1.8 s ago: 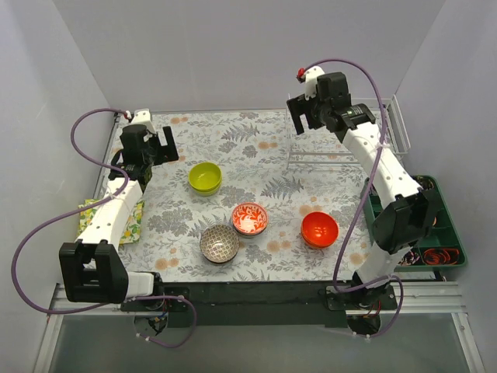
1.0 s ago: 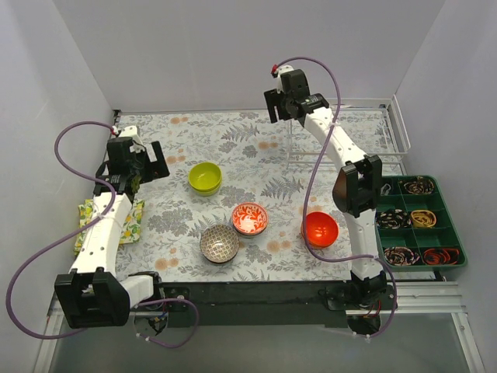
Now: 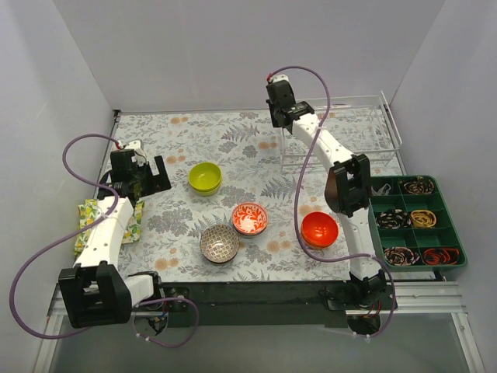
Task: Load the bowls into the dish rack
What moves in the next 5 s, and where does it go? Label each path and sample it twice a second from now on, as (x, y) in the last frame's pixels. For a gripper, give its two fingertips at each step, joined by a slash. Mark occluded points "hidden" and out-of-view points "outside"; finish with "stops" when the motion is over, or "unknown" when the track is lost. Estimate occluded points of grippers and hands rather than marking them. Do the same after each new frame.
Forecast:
white wire dish rack: (339, 132) (319, 134) (300, 136) (300, 136) (298, 136) (293, 135) (282, 143) stops
robot's left gripper: (143, 188)/(168, 182) (144, 185)/(170, 179) (169, 148)/(192, 143) (198, 150)/(219, 144) (198, 148)/(220, 144) (196, 152)/(218, 148) (191, 154)/(214, 150) (187, 153)/(210, 162) (200, 176)/(209, 185) (210, 182)/(217, 188) (212, 183)/(216, 186)
robot's right gripper: (280, 121)/(280, 121) (240, 135)/(250, 131) (293, 101)/(317, 96) (348, 108)/(370, 105) (346, 122)/(358, 121) (347, 137)/(348, 137) (338, 148)/(338, 148) (334, 147)/(357, 144) (350, 149)/(374, 148) (347, 150)/(371, 148) (347, 150)/(370, 148)

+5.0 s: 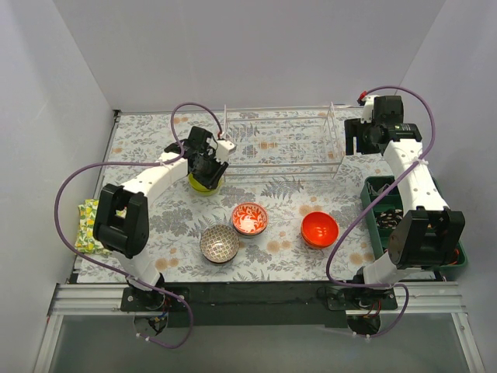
lime green bowl: (205, 176) (201, 176) (219, 134) (254, 123) (279, 129) (285, 131) (286, 133) (285, 134) (279, 136) (267, 140) (258, 141)
robot's left gripper: (212, 183)/(216, 186) (212, 181)/(212, 181) (217, 142)/(218, 142) (261, 127)/(262, 127) (282, 132)/(282, 132) (286, 126)/(286, 126) (287, 133)/(287, 133) (287, 134)/(287, 134) (277, 142)/(280, 141) (247, 116)/(257, 115) (219, 136)/(231, 140)
robot's right gripper: (346, 150)/(370, 148) (346, 150)/(369, 149) (344, 139)/(366, 138) (334, 120)/(350, 119) (321, 125)/(329, 125) (306, 132)/(312, 131) (305, 138)/(311, 137) (296, 142)/(302, 141) (287, 133)/(292, 132) (279, 134)/(285, 133) (278, 136)/(288, 133)

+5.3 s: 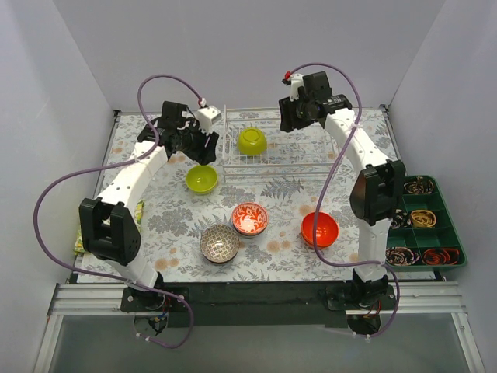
lime green bowl: (202, 180) (202, 180) (201, 179) (201, 178) (213, 144) (235, 116) (267, 126) (275, 132) (275, 137) (272, 143) (272, 150)
robot's left gripper: (206, 152)/(215, 158) (206, 184)/(214, 190) (209, 185)/(213, 188) (208, 189)/(210, 190) (208, 179)/(208, 179) (243, 121)/(244, 121) (269, 131)/(270, 131) (276, 133)/(276, 133) (278, 138)/(278, 138) (277, 137)/(279, 138) (271, 137)/(276, 138)
robot's right gripper: (280, 129)/(292, 124) (285, 136)/(297, 131) (287, 136)/(299, 131) (288, 136)/(300, 131) (289, 135)/(301, 130) (296, 127)/(307, 122) (299, 121)/(299, 121) (294, 134)/(294, 134) (291, 144)/(291, 144) (287, 146)/(287, 146) (281, 142)/(281, 142)

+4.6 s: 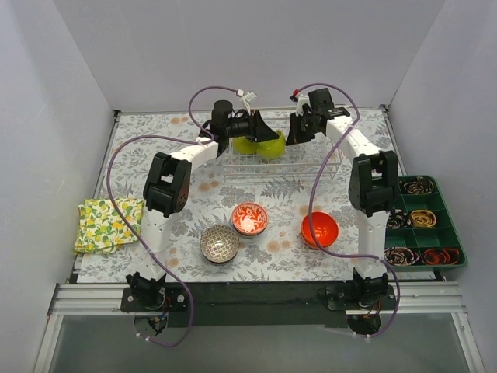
robot's left gripper: (277, 136)/(279, 137) (271, 136)/(276, 137) (267, 117)/(274, 122) (221, 123)/(239, 128) (190, 123)/(212, 126) (192, 130)/(213, 133) (196, 134)/(213, 136) (208, 147)/(208, 147) (211, 151)/(211, 151) stops
robot's right gripper: (286, 144)/(286, 144) (281, 142)/(281, 142) (293, 133)/(299, 132) (266, 138)/(276, 133) (261, 150)/(273, 144) (257, 149)/(267, 143) (255, 147)/(257, 146) (244, 135)/(244, 135) (256, 134)/(256, 134) (251, 127)/(251, 127) (246, 120)/(246, 120)

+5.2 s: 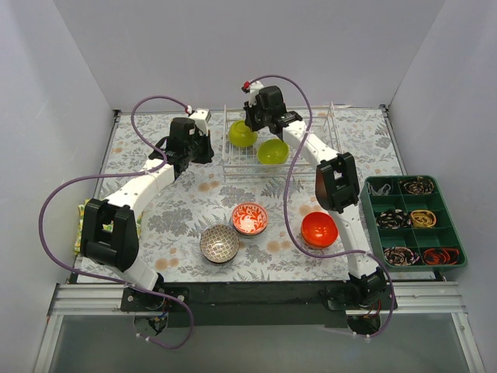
lime green bowl: (242, 134) (252, 132) (280, 129) (300, 132) stops
lime green bowl: (273, 152) (273, 152) (273, 152) (273, 152) (273, 152) (273, 152) (272, 148) (271, 142) (275, 132) (290, 111) (281, 113)
robot's left gripper: (214, 153)/(214, 153) (214, 153)/(214, 153) (218, 156)/(218, 156) (219, 158)/(219, 158) (208, 150)/(219, 151) (202, 153)/(213, 155) (198, 154)/(209, 156) (196, 154)/(208, 155) (208, 130)/(219, 134) (238, 117)/(238, 117) (251, 122)/(251, 122)
robot's right gripper: (246, 123)/(246, 123) (252, 123)/(252, 123) (286, 117)/(286, 117) (303, 119)/(303, 119) (278, 129)/(287, 122) (256, 161)/(267, 151) (258, 160)/(266, 153) (264, 159)/(264, 159) (257, 135)/(257, 135) (287, 113)/(287, 113) (278, 112)/(278, 112)

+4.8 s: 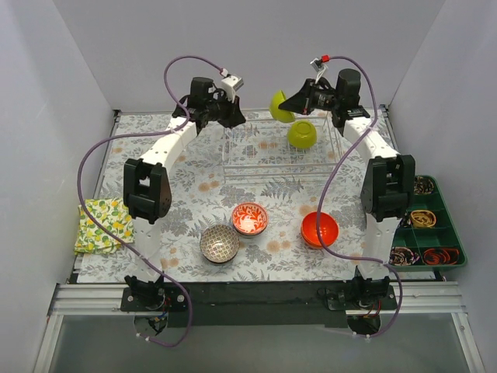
lime green bowl: (302, 135) (302, 135) (303, 136) (307, 136) (308, 136) (311, 136) (314, 135) (316, 136) (316, 138) (317, 144) (318, 152)
lime green bowl: (282, 107) (279, 122) (283, 122) (284, 127) (285, 127) (287, 124) (290, 121) (293, 120) (296, 120) (301, 121) (308, 126)
robot's left gripper: (247, 121)/(247, 121) (262, 129)/(262, 129) (272, 136)/(272, 136) (271, 138)/(271, 138) (274, 134)/(274, 134) (277, 131)/(277, 131) (281, 134)/(281, 134) (282, 127)/(282, 127) (284, 121)/(284, 121) (293, 122)/(293, 122) (299, 120)/(299, 120)
robot's right gripper: (280, 106)/(280, 106) (277, 120)/(277, 120) (281, 117)/(281, 117) (281, 123)/(281, 123) (282, 124)/(282, 124) (286, 127)/(288, 128) (296, 119)/(300, 119) (289, 119)/(297, 116) (288, 114)/(298, 110) (295, 105)/(305, 102) (303, 109)/(313, 106)

